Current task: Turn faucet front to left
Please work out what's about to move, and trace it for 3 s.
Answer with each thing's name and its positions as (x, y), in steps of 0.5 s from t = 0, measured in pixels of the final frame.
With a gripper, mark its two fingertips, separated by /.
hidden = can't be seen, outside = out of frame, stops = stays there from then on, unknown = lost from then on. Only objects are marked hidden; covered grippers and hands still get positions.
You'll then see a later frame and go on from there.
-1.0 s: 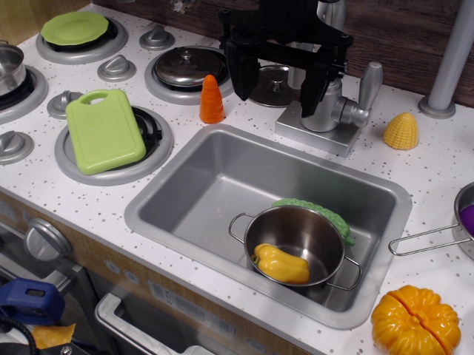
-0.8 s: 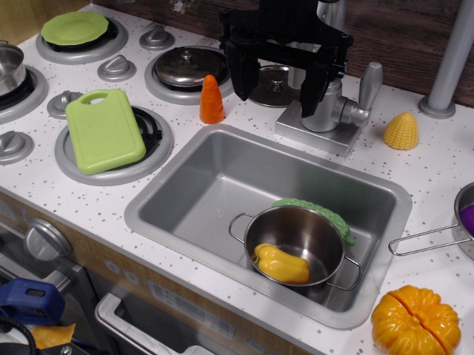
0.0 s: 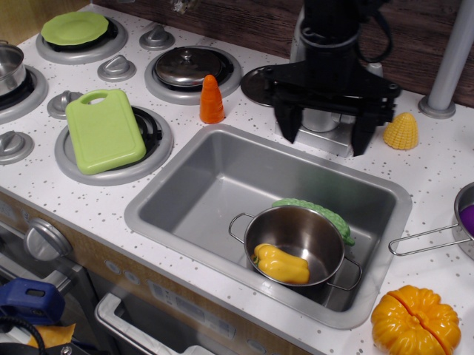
gray curved faucet spout: (317, 37) (317, 37) (316, 37) (302, 30) (295, 23) (297, 18) (298, 16)
black robot gripper: (291, 143)/(357, 155) (310, 129)/(374, 146) (324, 107)/(386, 126) (294, 91)/(349, 108) (278, 81)/(325, 98) (266, 73)/(310, 90) (258, 66)/(301, 84)

